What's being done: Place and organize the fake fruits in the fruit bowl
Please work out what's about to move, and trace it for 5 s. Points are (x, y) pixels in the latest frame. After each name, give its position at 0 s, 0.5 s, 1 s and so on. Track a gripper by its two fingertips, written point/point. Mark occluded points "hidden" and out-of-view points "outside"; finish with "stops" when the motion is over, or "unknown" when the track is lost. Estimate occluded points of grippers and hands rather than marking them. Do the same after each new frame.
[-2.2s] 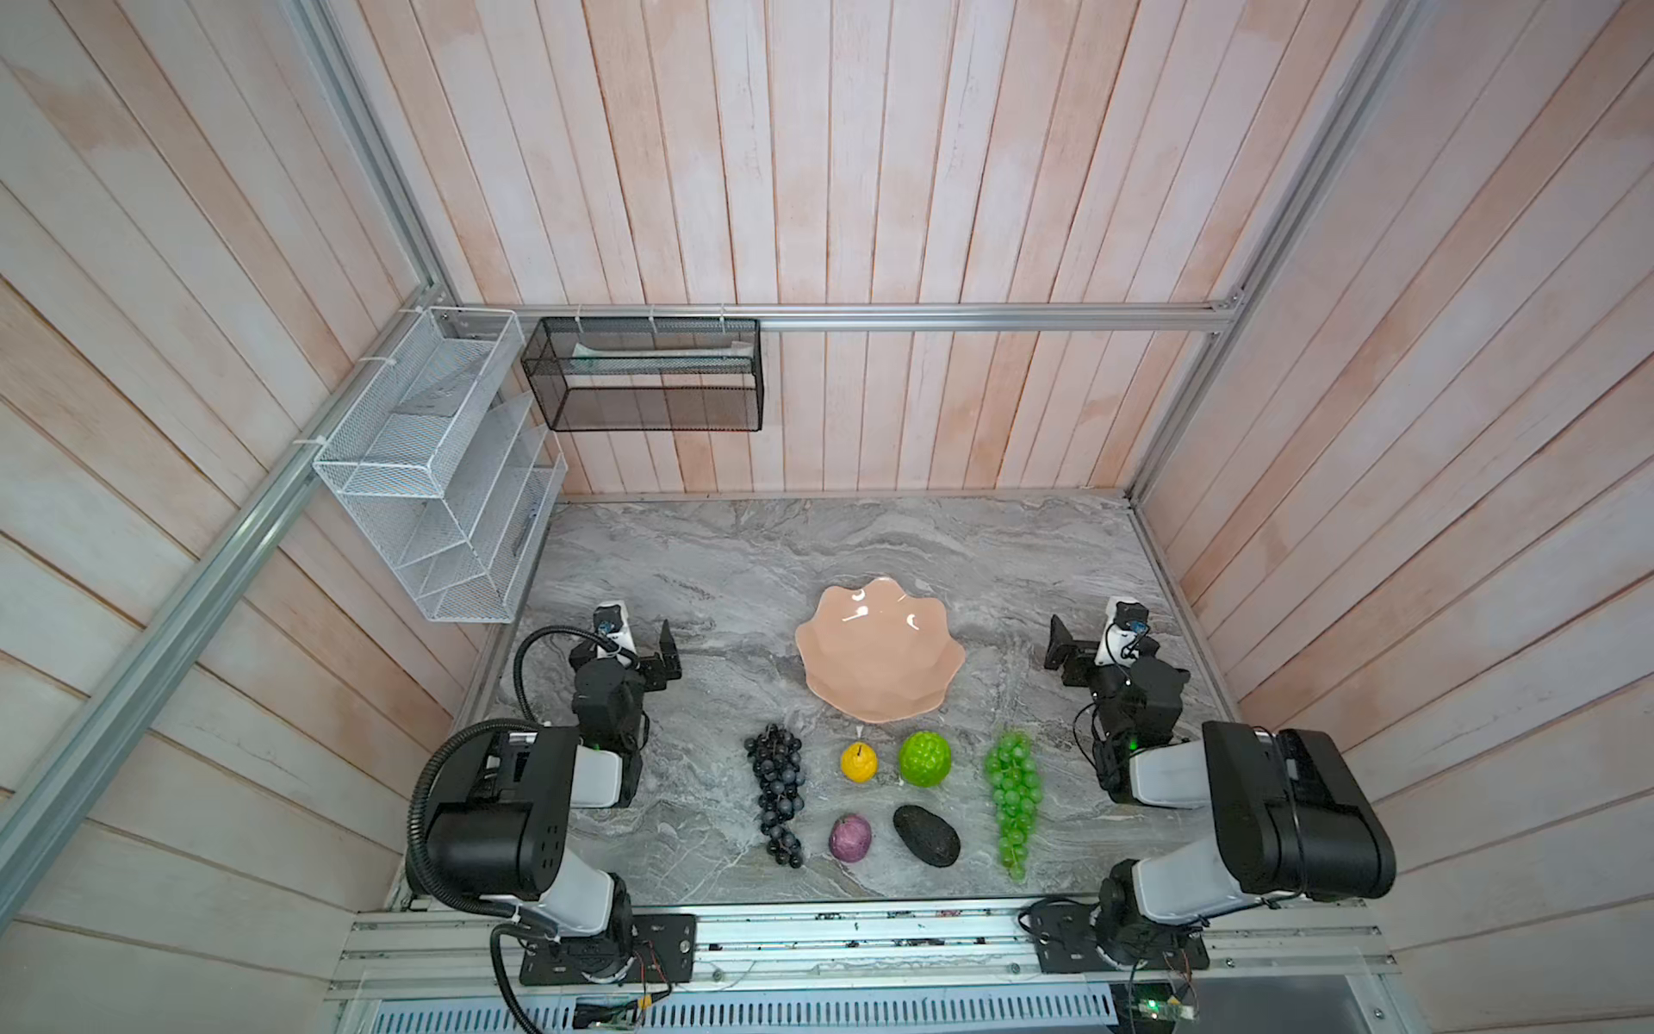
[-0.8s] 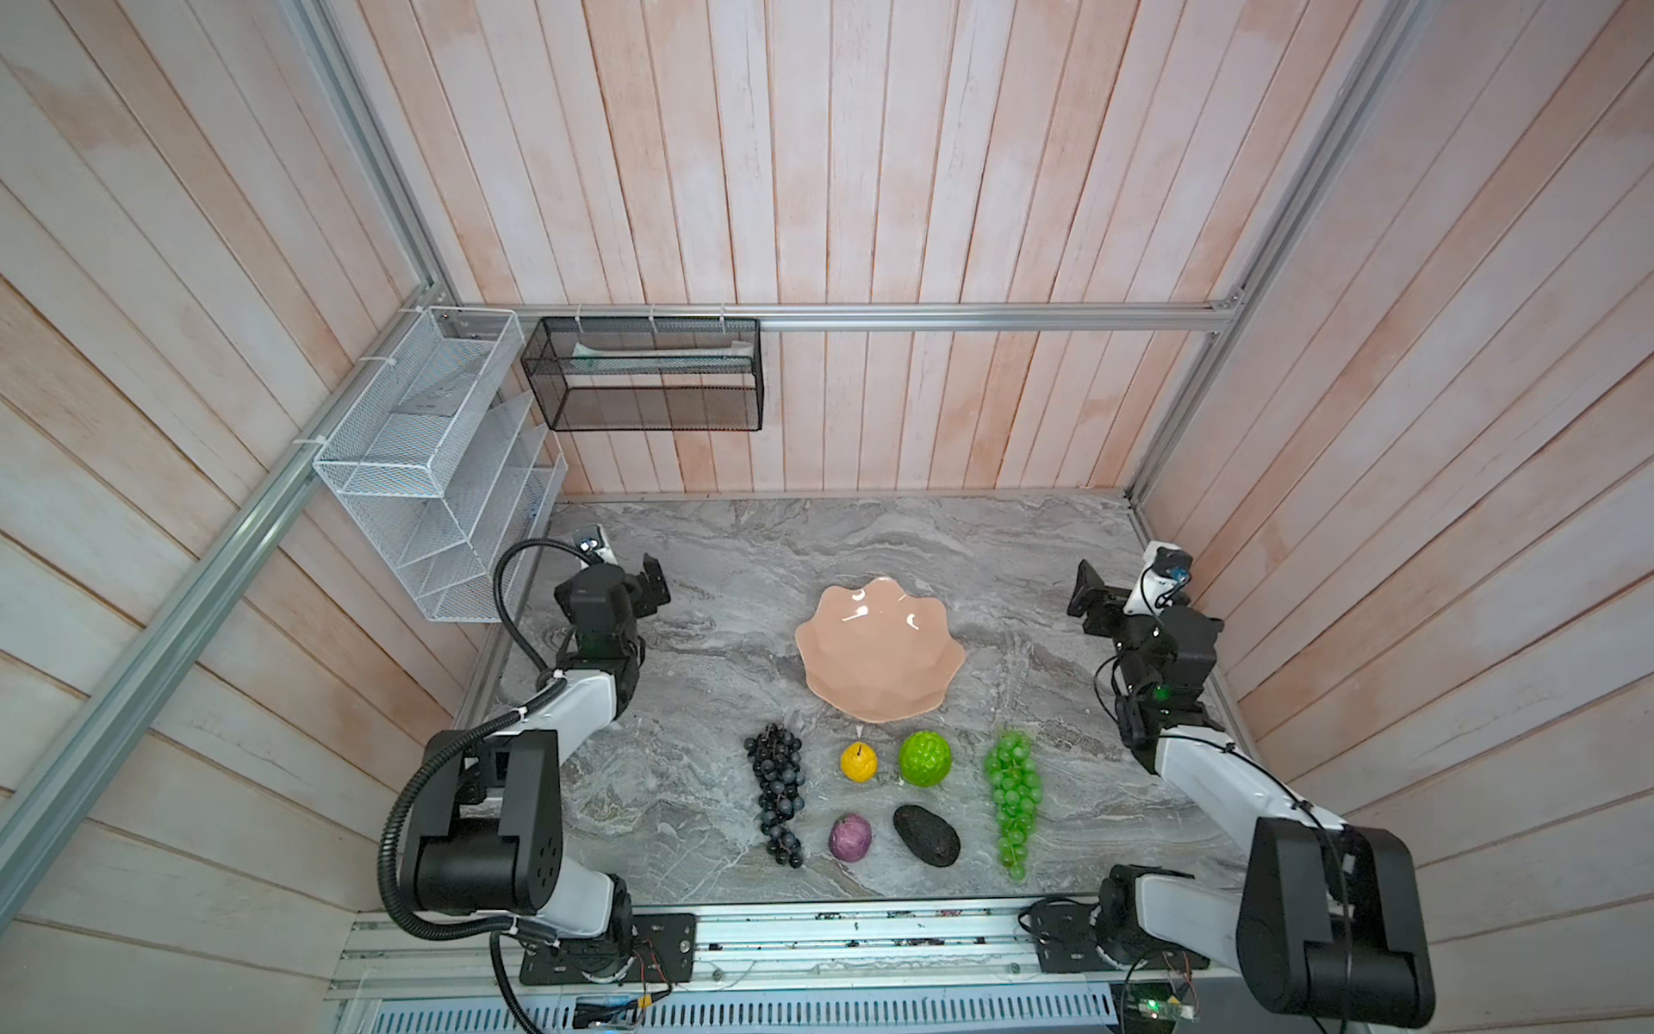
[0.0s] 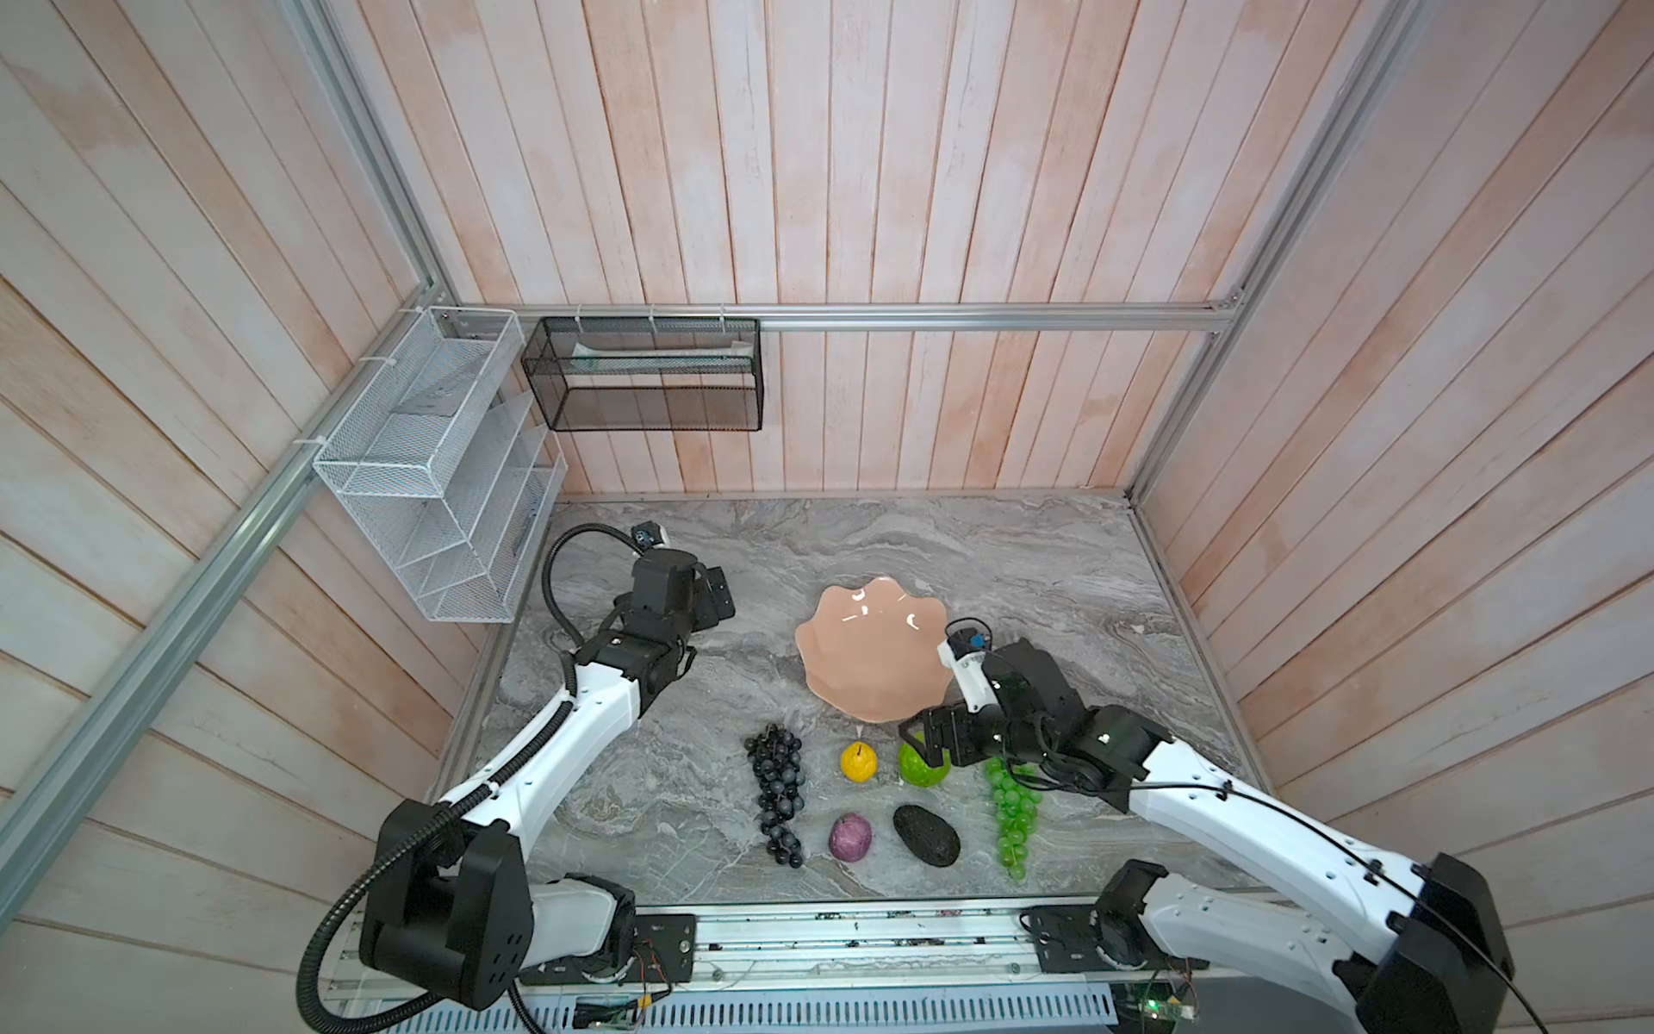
bumpy green round fruit: (925, 757) (925, 757) (929, 760) (930, 720) (913, 649) (891, 636) stops
robot's left gripper: (653, 597)/(716, 579) (655, 601)/(717, 579) (654, 601)/(716, 579) (653, 601)/(715, 579) (644, 603)/(708, 582) (637, 606)/(703, 585) (637, 609)/(703, 588) (677, 630)/(740, 617) (805, 702)/(861, 714) (840, 746)/(889, 764) (845, 755)/(880, 769)
robot's right gripper: (902, 729)/(949, 716) (896, 761)/(947, 747) (899, 761)/(936, 749) (914, 758)/(953, 747) (890, 636)/(927, 628) (869, 641)/(903, 629) (865, 638)/(898, 625) (863, 625)/(906, 607) (895, 604)/(941, 586) (937, 619)/(982, 610) (932, 621)/(975, 614)

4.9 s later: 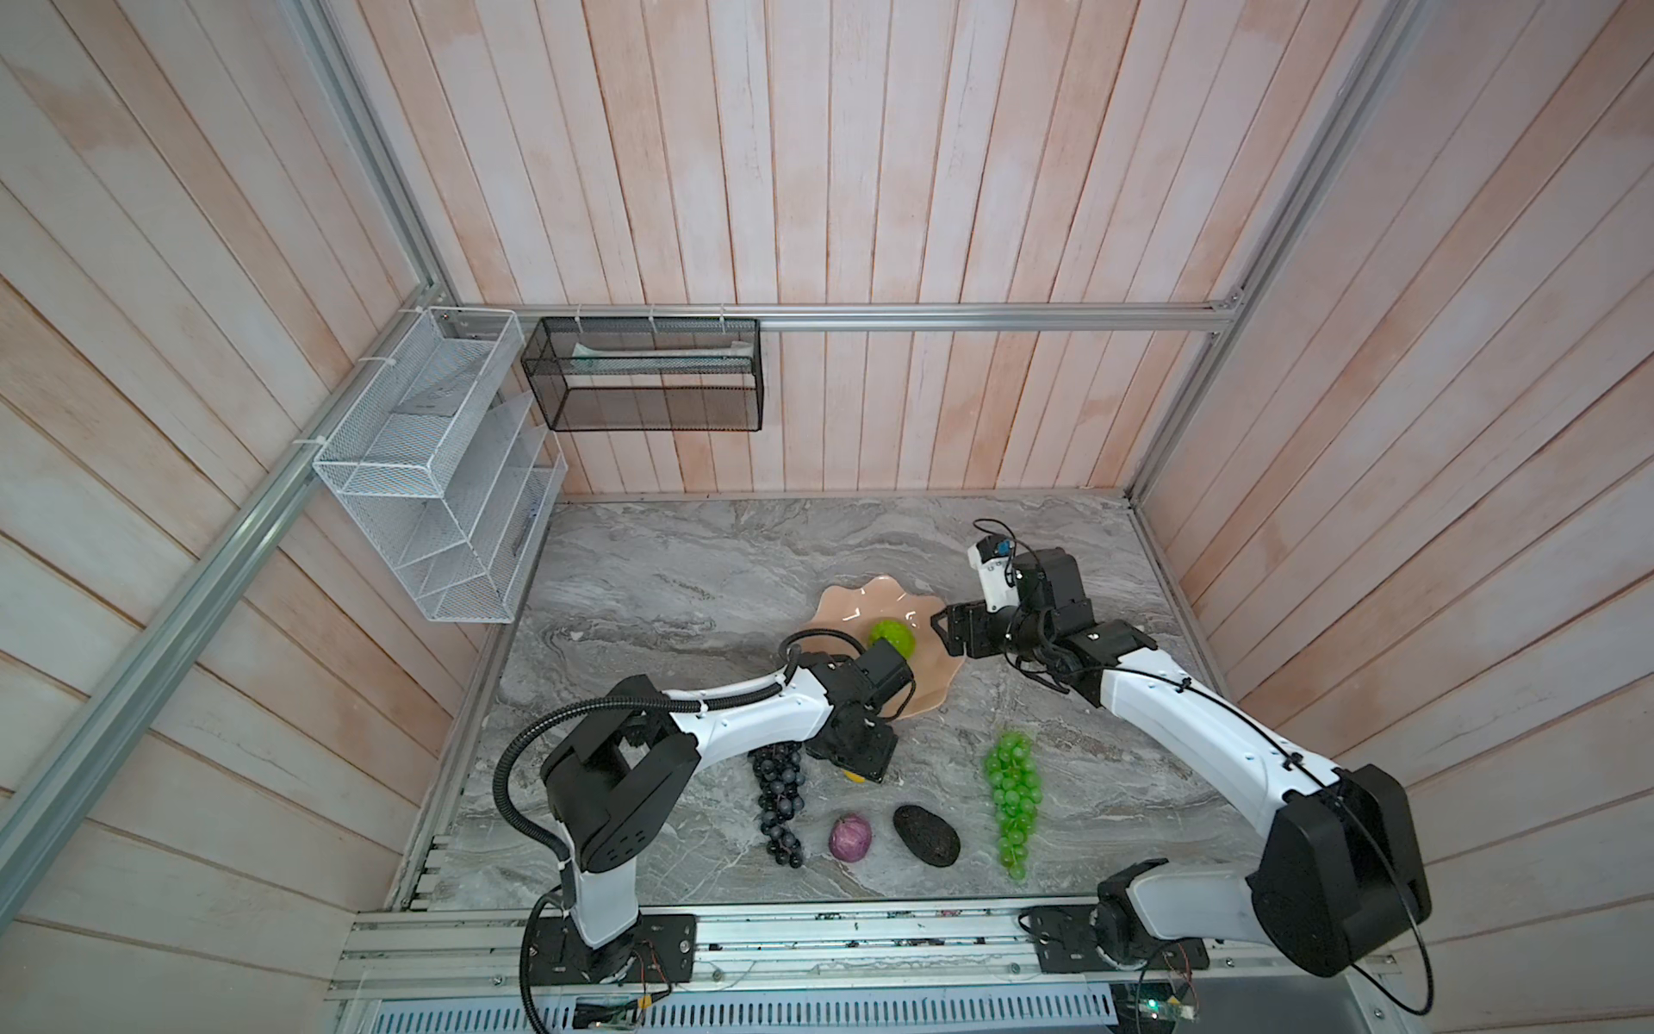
small yellow fruit: (858, 763) (858, 763) hidden hidden hidden (857, 644) stops
dark avocado: (925, 835) (925, 835) (925, 835) (925, 835) (925, 835) (925, 835) (925, 835) (925, 835) (924, 836) (919, 833) (909, 773)
robot's left gripper: (842, 755)/(881, 771) (847, 756)/(876, 768) (834, 691)/(865, 697) (832, 636)/(860, 638) (837, 633)/(863, 634) (835, 634)/(878, 636) (822, 617)/(868, 619) (768, 637)/(820, 636) (762, 627)/(815, 624) (758, 630)/(810, 627) (737, 622)/(789, 616)
robot's right gripper: (933, 620)/(977, 611) (932, 622)/(975, 614) (932, 621)/(974, 613) (932, 617)/(973, 608) (931, 619)/(972, 609) (931, 621)/(973, 611) (931, 628)/(972, 617) (886, 779)/(925, 754) (896, 845)/(937, 821) (902, 843)/(928, 828) (883, 704)/(910, 693)

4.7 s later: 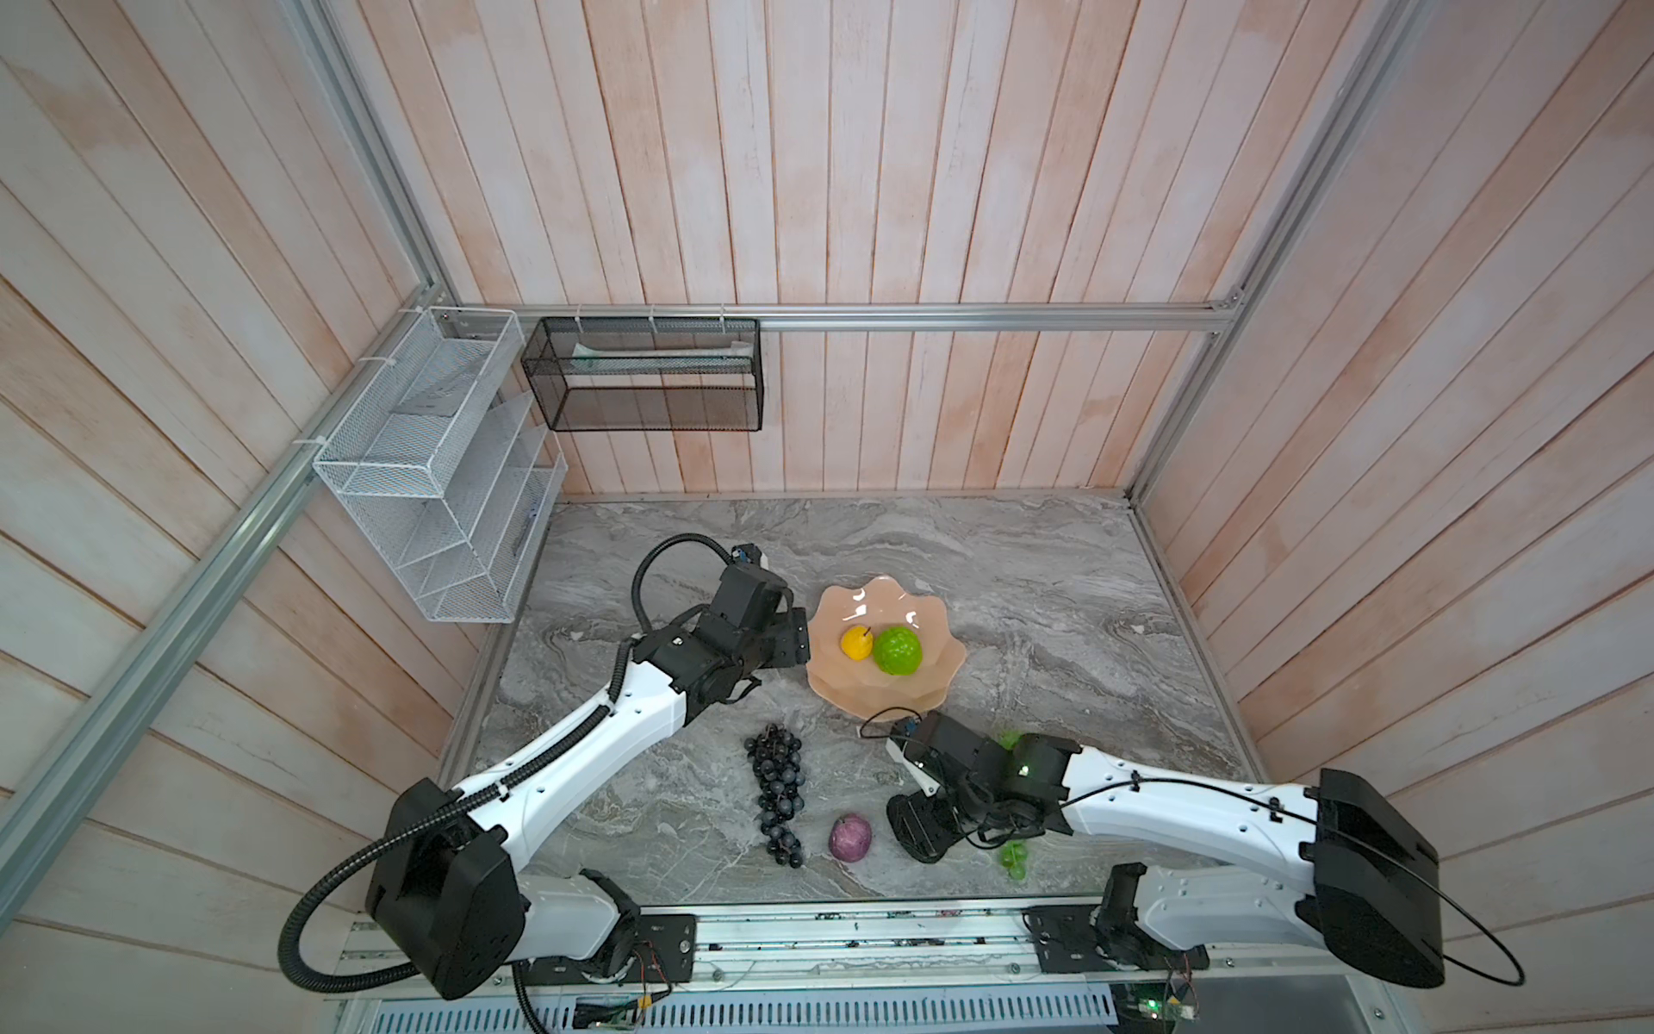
dark avocado: (915, 827) (903, 726) (897, 677) stops
robot's left gripper: (751, 630)/(804, 626) (731, 620)/(783, 612) (721, 624)/(773, 614) (717, 624)/(769, 613) (715, 623)/(770, 612) (769, 676)/(821, 674) (829, 806)/(883, 827) (829, 838)/(875, 854) (830, 838)/(862, 848) (846, 716)/(877, 721) (834, 672)/(863, 677)
robot's right gripper: (896, 831)/(922, 816) (884, 658)/(910, 645) (882, 686)/(904, 667) (881, 685)/(901, 665) (880, 684)/(908, 654) (883, 660)/(917, 631) (908, 650)/(949, 633) (910, 647)/(950, 632) (909, 647)/(948, 633) (911, 645)/(949, 630) (925, 643)/(964, 630)

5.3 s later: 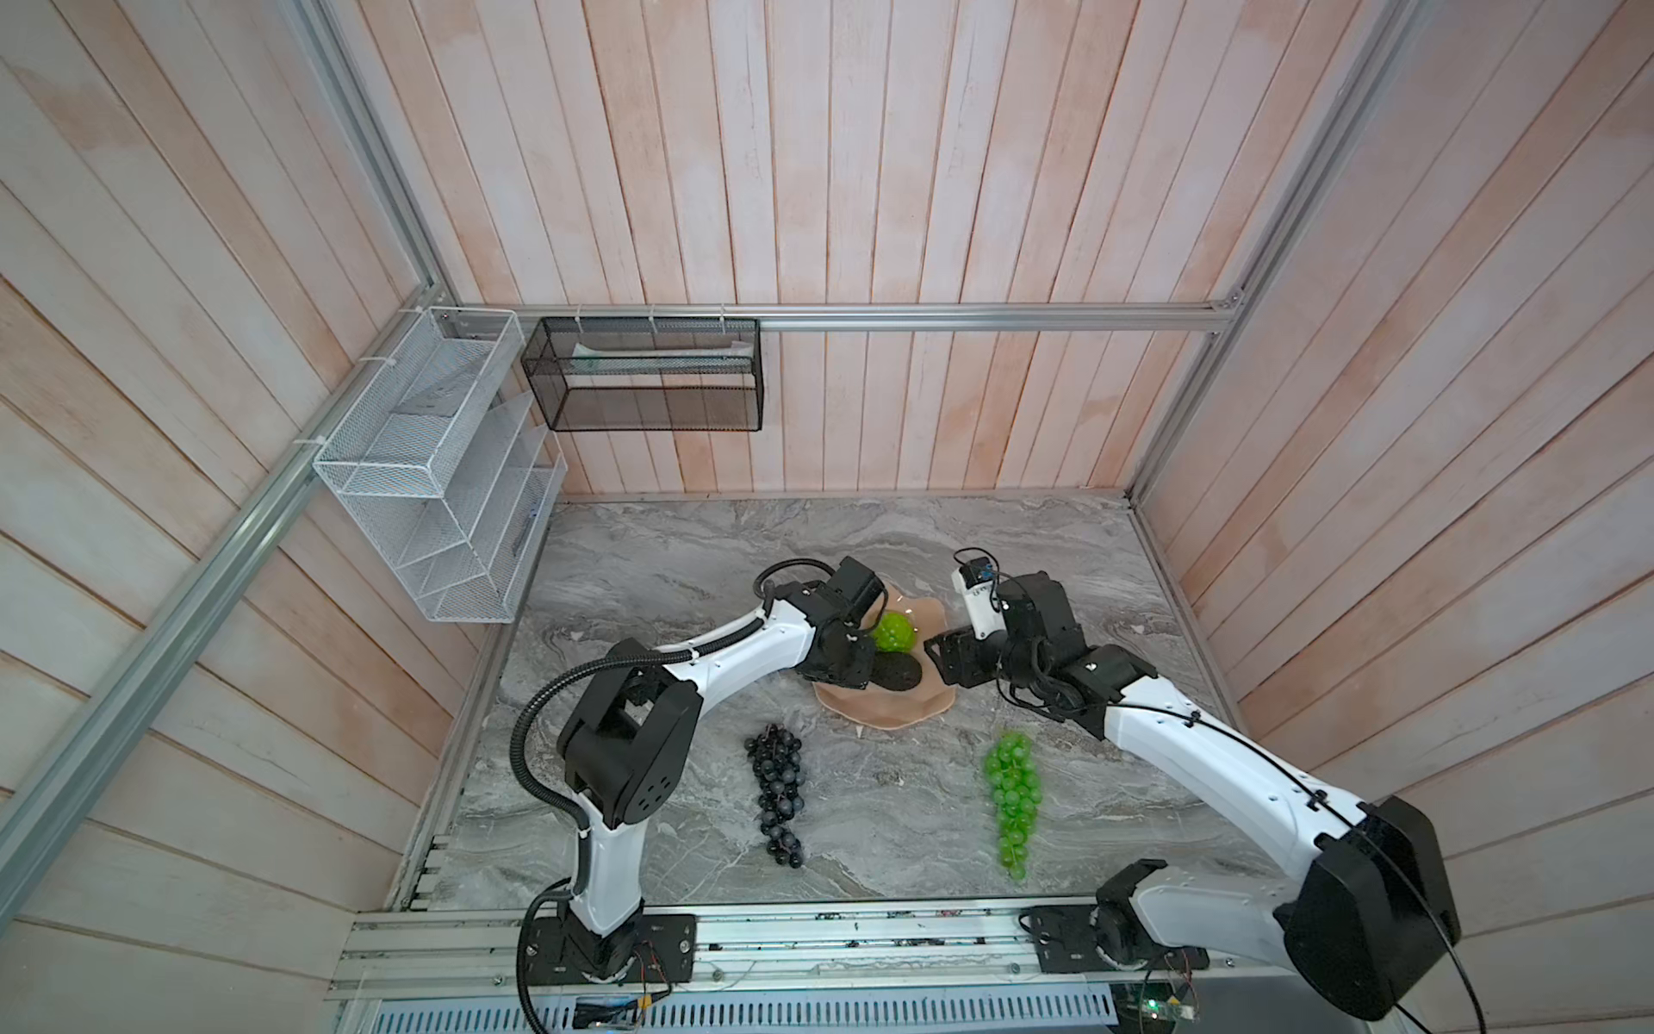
robot's left gripper: (836, 672)/(864, 677) (835, 669)/(875, 677) (832, 647)/(876, 654) (811, 652)/(858, 659) (803, 650)/(850, 657) stops
robot's right gripper: (926, 645)/(966, 632) (930, 648)/(969, 635) (940, 655)/(979, 645) (994, 684)/(1035, 694) (1017, 716)/(1051, 746) (1006, 725)/(1033, 749) (1009, 723)/(1016, 728) (1018, 725)/(1018, 725) (1034, 700)/(1034, 700) (1010, 712)/(1041, 730) (999, 726)/(1030, 743)

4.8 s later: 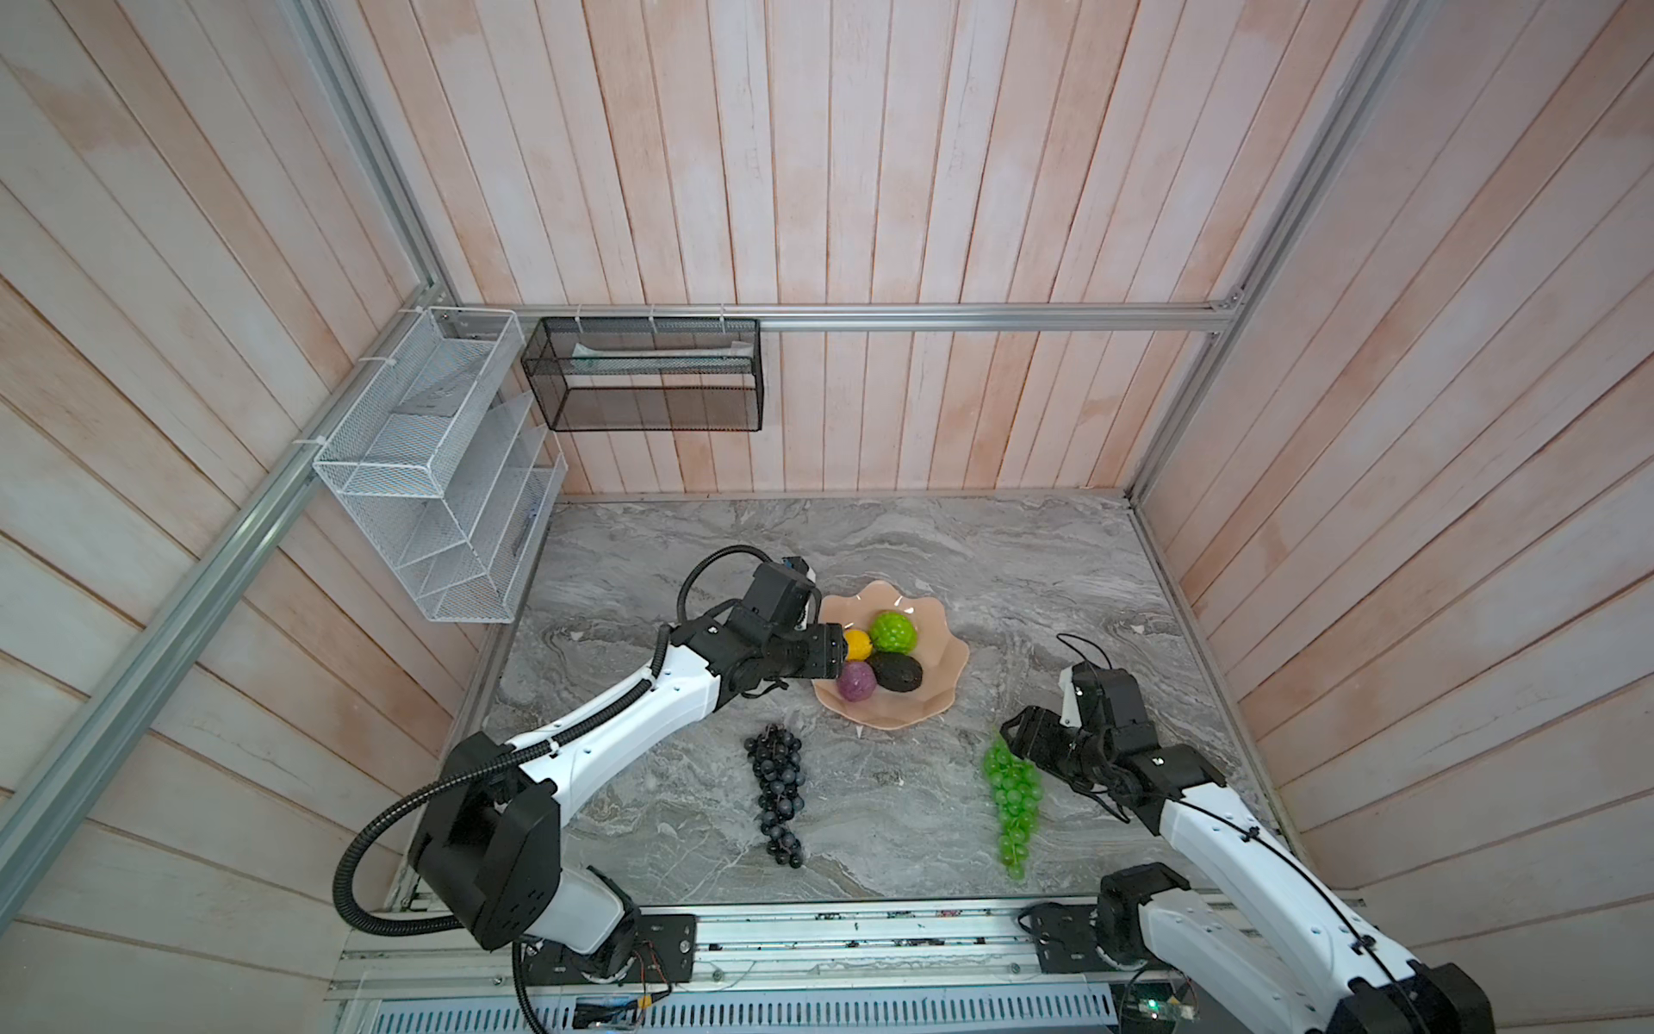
green grape bunch: (1013, 796) (1013, 796) (1011, 794) (1001, 775) (1013, 677) (951, 667) (896, 664) (896, 672) (911, 682) stops
robot's right gripper: (1004, 726)/(1036, 744) (997, 718)/(1021, 731) (1001, 720)/(1001, 720) (1013, 705)/(1013, 705) (1024, 646)/(1025, 646) (973, 609)/(974, 609) (896, 631)/(897, 631) (895, 633)/(895, 633) (934, 644)/(934, 644) (938, 635)/(938, 635) (927, 617)/(927, 617)

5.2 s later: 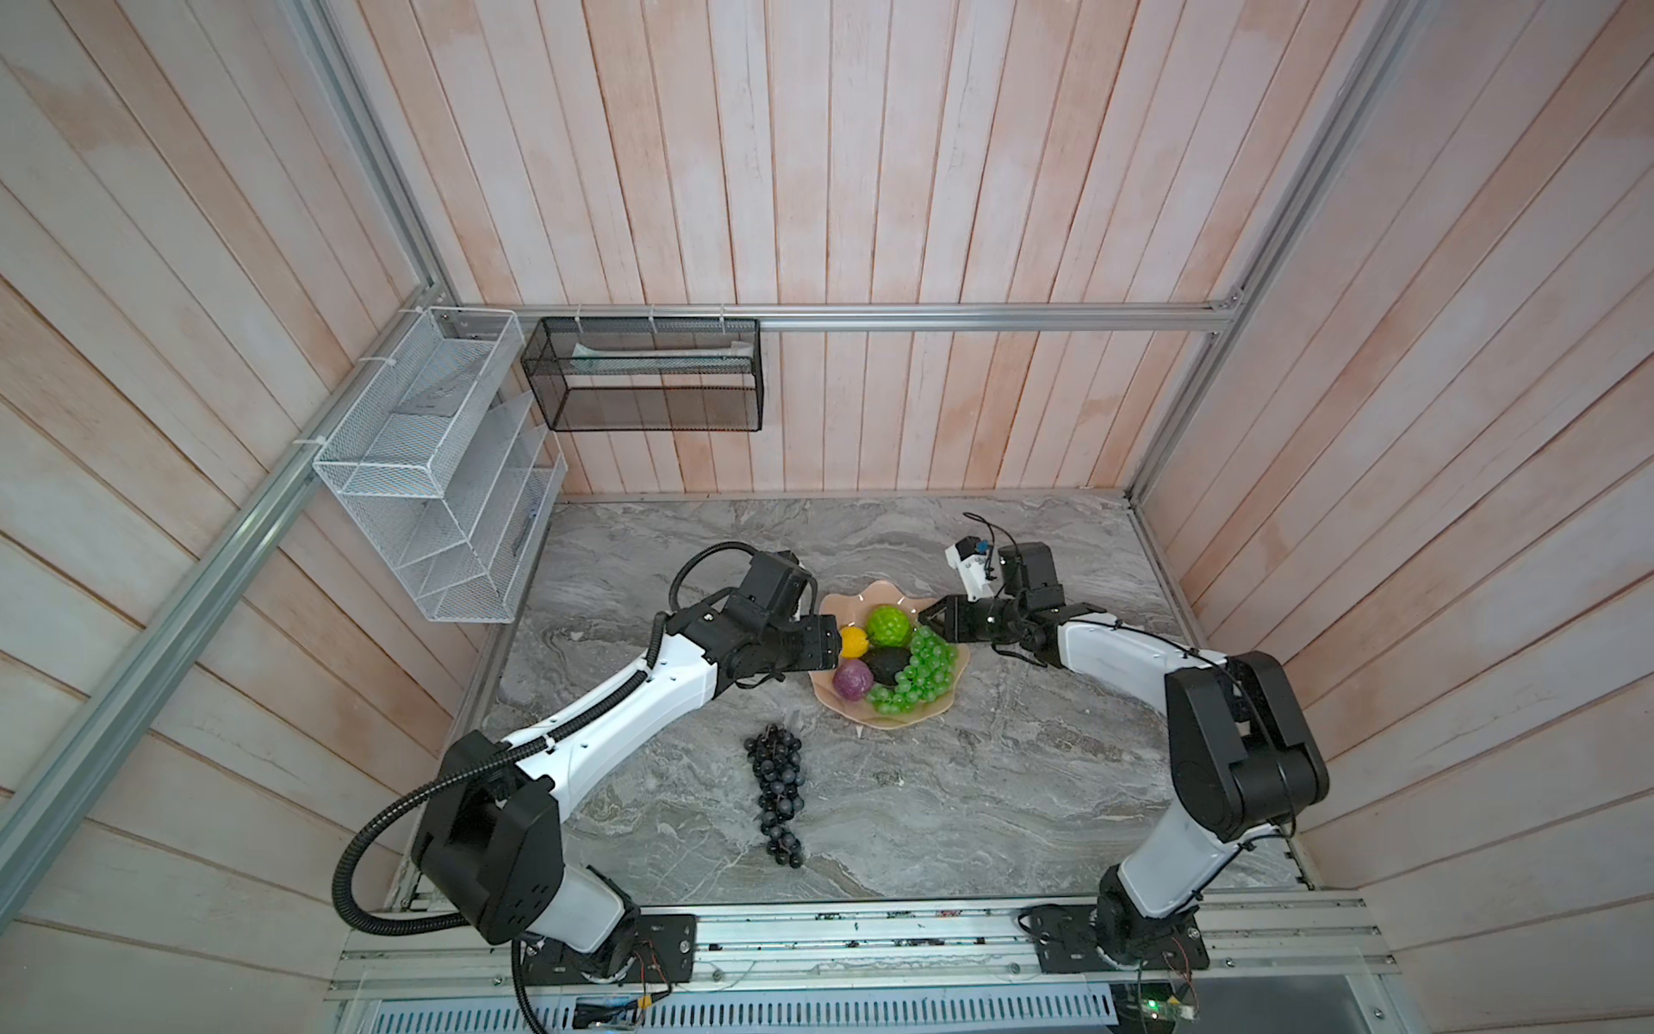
black grape bunch: (778, 791) (778, 791) (778, 791) (778, 791) (781, 791) (780, 791) (781, 783) (793, 755) (823, 700) (877, 676) (905, 670)
robot's left gripper: (793, 647)/(840, 644) (755, 678)/(805, 671) (748, 730)/(791, 724) (774, 725)/(795, 722) (782, 723)/(793, 722) (788, 724)/(800, 723) (792, 705)/(793, 705) (797, 687)/(798, 687) (834, 632)/(834, 632) (901, 605)/(901, 605) (935, 604)/(935, 604)
robot's right gripper: (921, 615)/(928, 614) (931, 579)/(955, 574) (922, 598)/(946, 591) (915, 602)/(937, 597) (915, 604)/(936, 599) (915, 608)/(936, 603) (916, 610)/(936, 606) (916, 605)/(936, 601) (920, 600)/(939, 595) (952, 604)/(970, 603) (961, 602)/(980, 601)

